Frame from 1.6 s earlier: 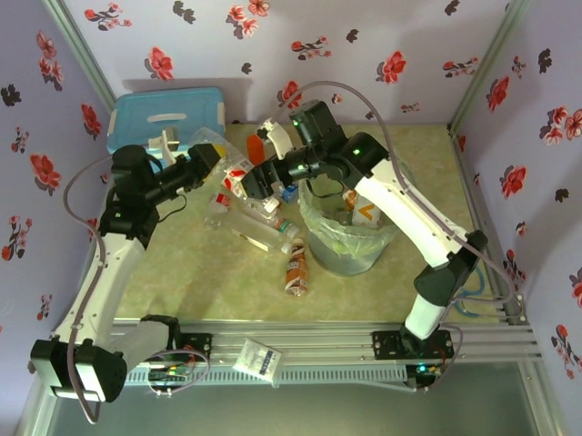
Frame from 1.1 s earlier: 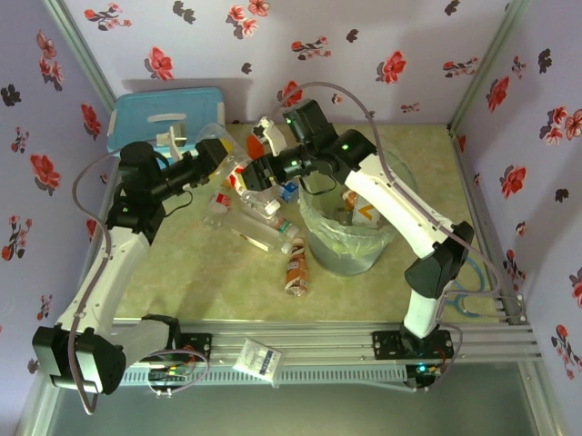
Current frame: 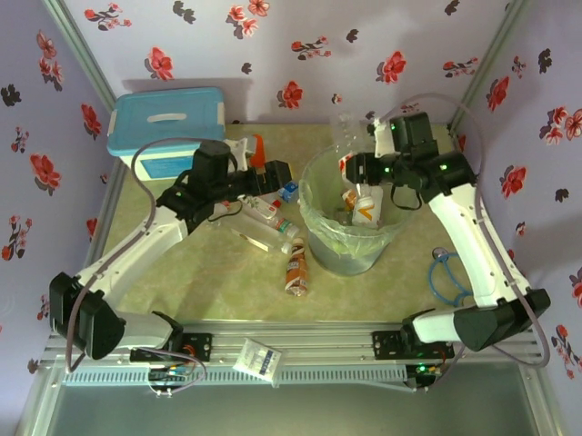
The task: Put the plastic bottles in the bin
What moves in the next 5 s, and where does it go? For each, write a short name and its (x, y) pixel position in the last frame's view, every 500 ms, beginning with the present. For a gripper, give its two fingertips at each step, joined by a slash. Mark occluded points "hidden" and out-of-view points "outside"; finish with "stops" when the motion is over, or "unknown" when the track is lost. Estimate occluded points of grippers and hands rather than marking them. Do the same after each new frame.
clear water bottle with red and white label: (351, 156) (347, 181) (343, 205) (331, 205) stops
frosted square bottle with white cap: (255, 232) (255, 232) (255, 232) (255, 233) (255, 233) (255, 233) (254, 233) (254, 229) (258, 211) (261, 193) (268, 182)
robot's left gripper: (269, 178)/(291, 171) (275, 180)/(299, 174) (281, 183)/(305, 178) (289, 188)/(313, 183) (270, 176)/(295, 170) (238, 222)/(259, 202) (252, 250)/(267, 224) (257, 252)/(268, 229) (257, 250)/(266, 232) (252, 221)/(267, 209) (264, 196)/(281, 198)
robot's right gripper: (349, 169)/(364, 168) (339, 192)/(366, 189) (342, 184)/(358, 181) (329, 200)/(342, 198) (337, 177)/(358, 175) (348, 168)/(372, 167) (350, 167)/(375, 166) (355, 168)/(382, 167) (355, 168)/(383, 167) (346, 166)/(374, 164) (294, 157)/(319, 150)

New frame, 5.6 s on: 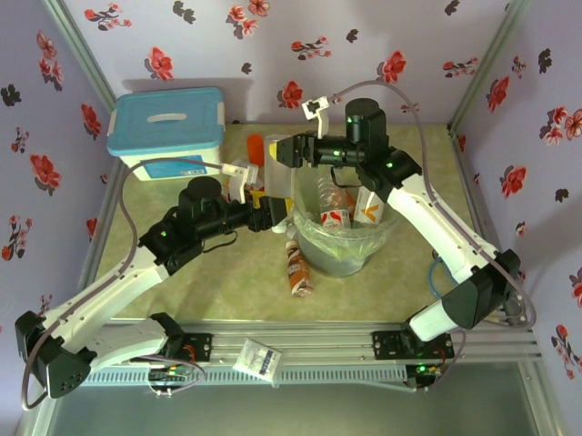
clear water bottle with red and white label: (333, 205) (333, 205) (332, 205) (332, 205) (330, 205) (325, 201) (324, 201) (318, 197) (314, 195) stops
frosted square bottle with white cap: (278, 181) (286, 166) (310, 180) (334, 193) (352, 203) (343, 204) (344, 205) (338, 205) (335, 206) (336, 206) (337, 201)
white bottle with yellow V mark: (369, 204) (369, 204) (369, 205) (369, 205) (368, 206) (365, 207) (365, 208) (362, 208) (359, 209) (358, 210) (353, 204)
robot's left gripper: (275, 196)/(290, 201) (265, 192)/(288, 197) (271, 188)/(295, 190) (274, 189)/(300, 189) stops
robot's right gripper: (271, 148)/(281, 144) (284, 129)/(293, 127) (360, 91)/(376, 92) (357, 155)/(374, 157) (346, 176)/(362, 178) (340, 183)/(355, 185) (350, 166)/(377, 166) (345, 188)/(358, 188) (345, 174)/(364, 173) (317, 162)/(332, 160) (312, 166)/(324, 165)

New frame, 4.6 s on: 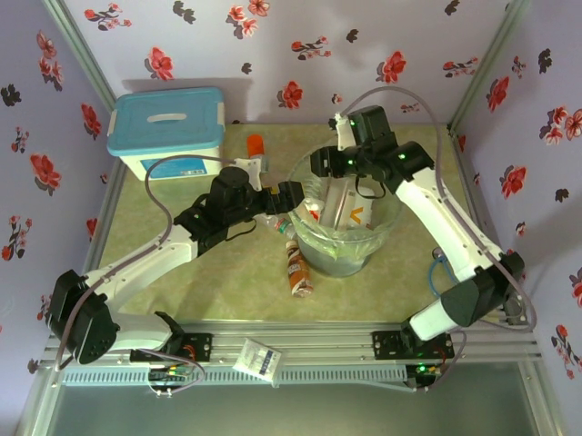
brown coffee bottle: (298, 270) (298, 270) (293, 271) (279, 271) (277, 271) (277, 271) (273, 263) (250, 212) (256, 177) (268, 169) (296, 140)
robot's left gripper: (276, 190)/(302, 187) (276, 189)/(301, 186) (275, 189)/(301, 186) (265, 186)/(292, 185) (238, 230)/(266, 225) (256, 288)/(285, 283) (263, 286)/(283, 282) (243, 243)/(259, 239) (255, 201)/(268, 200) (266, 193)/(278, 194) (261, 190)/(282, 194)
robot's right gripper: (314, 163)/(329, 161) (313, 167)/(325, 166) (318, 174)/(328, 174) (333, 154)/(353, 154) (352, 153)/(377, 155) (352, 158)/(376, 160) (353, 159)/(377, 162) (342, 151)/(363, 155) (268, 149)/(290, 148) (256, 156)/(266, 156) (273, 127)/(282, 127)

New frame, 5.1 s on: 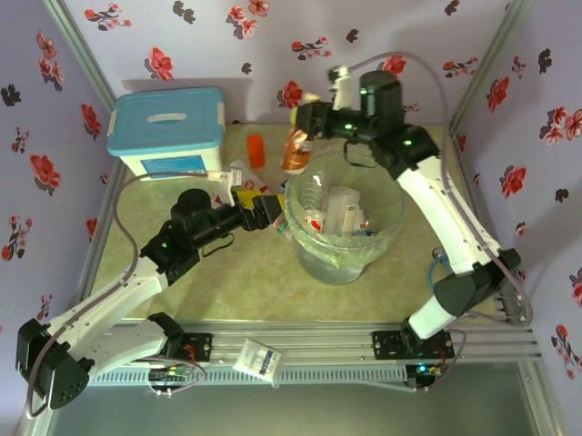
brown coffee bottle: (301, 134) (384, 145) (376, 177) (368, 205) stops
robot's left gripper: (261, 193)/(283, 196) (272, 193)/(295, 194) (274, 191)/(297, 192) (275, 191)/(298, 192) (274, 192)/(297, 193) (274, 192)/(296, 193) (254, 194)/(279, 196) (193, 201)/(224, 192) (192, 221)/(222, 214) (201, 220)/(224, 216) (201, 211)/(218, 208)
robot's right gripper: (293, 114)/(302, 114) (376, 124)/(390, 122) (364, 163)/(376, 160) (345, 178)/(369, 172) (354, 166)/(365, 163) (355, 183)/(364, 182) (364, 161)/(380, 159) (366, 163)/(385, 161) (372, 166)/(400, 165) (371, 167)/(400, 166) (367, 166)/(395, 165)

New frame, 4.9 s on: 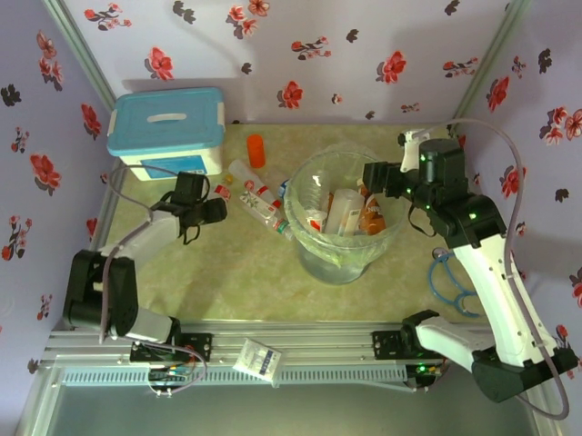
clear bottle with yellow cap and red label: (219, 198) (231, 176) (248, 159) (264, 151) (274, 140) (316, 132) (352, 146) (346, 158) (346, 157) (338, 183) (335, 189)
robot's left gripper: (202, 212)/(219, 209) (204, 202)/(219, 197) (241, 184)/(252, 182) (252, 175)/(262, 174) (250, 174)/(266, 173) (258, 184)/(280, 182) (275, 193)/(299, 193) stops
robot's right gripper: (370, 167)/(398, 165) (340, 151)/(365, 148) (268, 142)/(293, 138) (256, 139)/(275, 140) (258, 136)/(271, 136) (330, 106)/(349, 103) (338, 142)/(357, 137) (333, 146)/(351, 141) (335, 143)/(353, 139) (326, 170)/(343, 165) (340, 153)/(366, 147)

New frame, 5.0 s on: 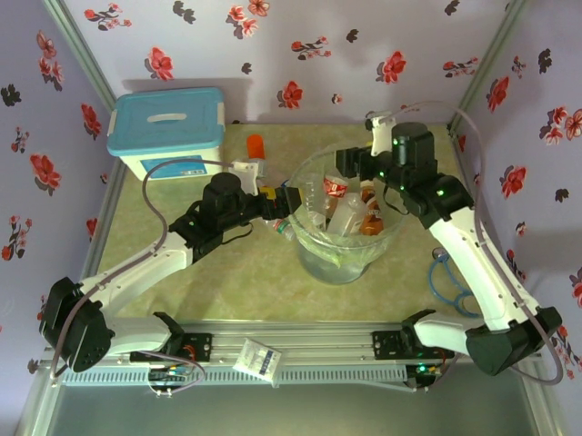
clear bottle with yellow cap and red label: (335, 189) (333, 195) (332, 198) (332, 198) (332, 198) (332, 198) (332, 198) (332, 199) stops
clear tea bottle with floral label and green neck: (266, 214) (266, 214) (266, 214) (266, 214) (266, 214) (266, 214) (266, 214) (266, 214) (260, 205) (253, 195) (233, 172)
robot's left gripper: (278, 191)/(301, 192) (278, 191)/(301, 192) (280, 190)/(303, 190) (260, 190)/(286, 191) (232, 219)/(252, 202) (258, 238)/(272, 216) (269, 243)/(282, 219) (284, 235)/(293, 212) (287, 231)/(290, 219) (278, 224)/(282, 215) (247, 203)/(254, 198)
robot's right gripper: (341, 152)/(366, 146) (340, 157)/(348, 155) (341, 168)/(350, 167) (352, 154)/(369, 152) (360, 161)/(385, 159) (372, 163)/(400, 164) (380, 167)/(408, 170) (379, 167)/(407, 170) (380, 167)/(408, 172) (380, 164)/(408, 168) (326, 137)/(348, 134)

